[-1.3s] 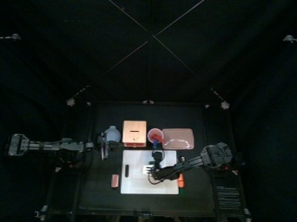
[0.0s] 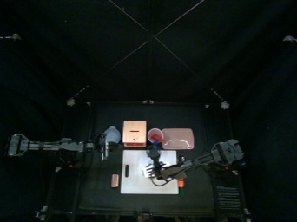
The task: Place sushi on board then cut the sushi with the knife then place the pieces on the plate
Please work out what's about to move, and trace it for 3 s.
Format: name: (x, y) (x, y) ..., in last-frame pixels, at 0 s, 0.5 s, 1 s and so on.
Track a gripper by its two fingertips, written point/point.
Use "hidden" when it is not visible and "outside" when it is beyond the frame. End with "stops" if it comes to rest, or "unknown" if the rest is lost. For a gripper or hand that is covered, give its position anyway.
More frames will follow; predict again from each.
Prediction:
left gripper: (122, 145)/(122, 147) (119, 141)/(120, 143) (117, 137)/(118, 139) stops
right gripper: (146, 167)/(148, 177) (151, 153)/(151, 163) (155, 139)/(153, 150) (155, 134)/(153, 145) (150, 134)/(150, 146) (150, 134)/(150, 146) (153, 134)/(151, 145)

